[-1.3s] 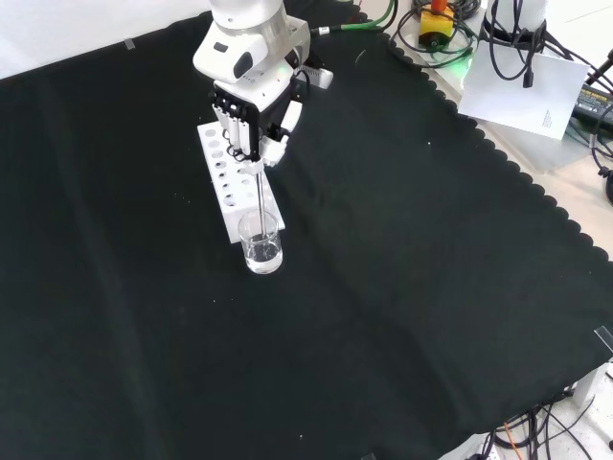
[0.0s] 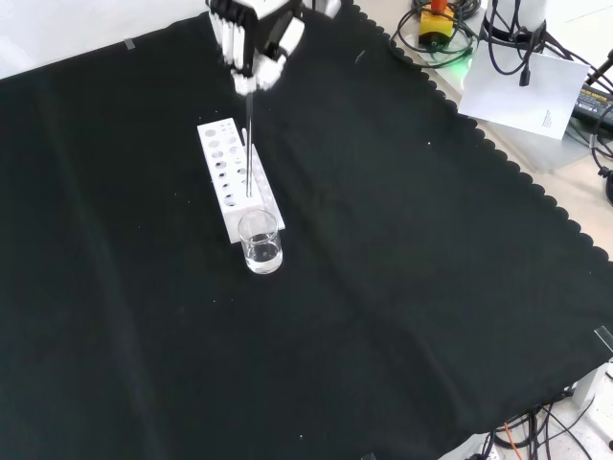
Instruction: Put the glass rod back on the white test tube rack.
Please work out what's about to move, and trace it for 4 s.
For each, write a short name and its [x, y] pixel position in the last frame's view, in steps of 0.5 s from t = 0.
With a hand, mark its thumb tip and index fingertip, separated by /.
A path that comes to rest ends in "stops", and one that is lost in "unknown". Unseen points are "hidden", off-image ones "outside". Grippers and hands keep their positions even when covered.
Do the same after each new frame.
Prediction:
glass rod: [249, 136] [244, 119] [242, 114] [243, 124] [241, 128] [245, 141] [246, 156] [243, 159] [240, 159]
robot hand: [262, 83]/[246, 90] [256, 70]/[240, 75] [253, 67]/[236, 71] [252, 77]/[235, 82] [249, 82]/[232, 87] [254, 101]/[238, 106] [256, 123]/[241, 129] [256, 125]/[226, 127] [256, 123]/[215, 123]

